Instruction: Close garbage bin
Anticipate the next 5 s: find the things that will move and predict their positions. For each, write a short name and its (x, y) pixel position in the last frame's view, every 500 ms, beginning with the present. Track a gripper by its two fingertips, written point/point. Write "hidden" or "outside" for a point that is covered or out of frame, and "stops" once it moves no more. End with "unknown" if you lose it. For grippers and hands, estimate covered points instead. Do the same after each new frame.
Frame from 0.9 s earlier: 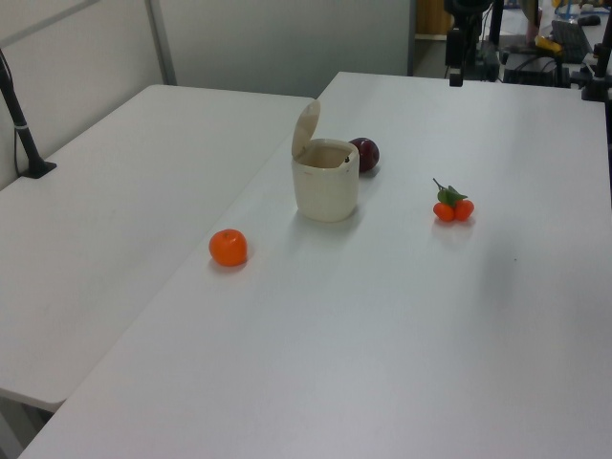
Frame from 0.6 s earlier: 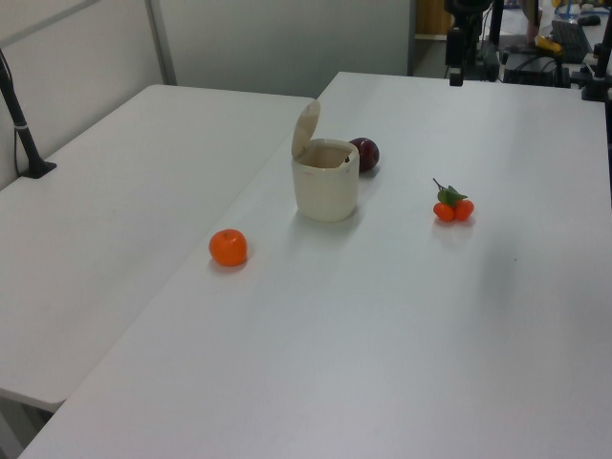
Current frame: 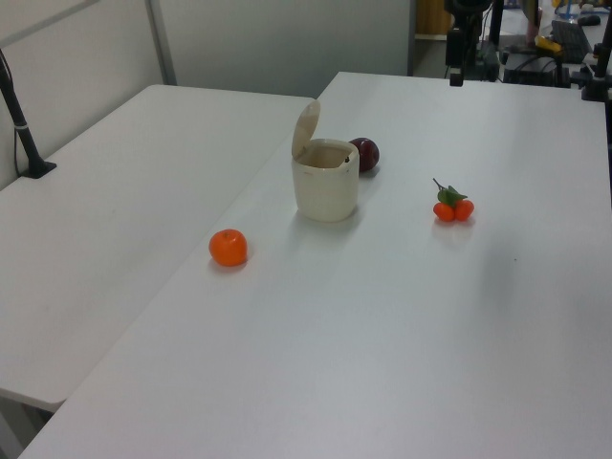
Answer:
cream hinged bin lid: (306, 128) (306, 128) (306, 128) (306, 128) (306, 128) (306, 128) (306, 128) (306, 128) (306, 128) (313, 132) (320, 143)
gripper: (468, 66)/(456, 85) (464, 78)/(459, 85) (462, 82)/(462, 82) (426, 79)/(426, 79) (372, 78)/(372, 78) (326, 80)/(326, 80) (308, 82)/(308, 82) (305, 94)/(305, 94) (305, 99)/(305, 99) (316, 110)/(315, 110) (331, 131)/(331, 132)

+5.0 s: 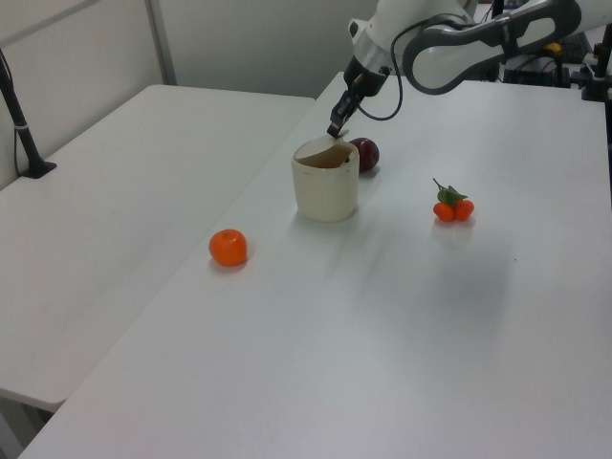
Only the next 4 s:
gripper: (332, 133)/(332, 133) (339, 147)/(339, 147) (340, 153)/(340, 153) (340, 153)/(340, 153) (340, 152)/(340, 152) (363, 136)/(363, 136) (433, 96)/(433, 96) (460, 80)/(456, 86) (468, 64)/(453, 85)

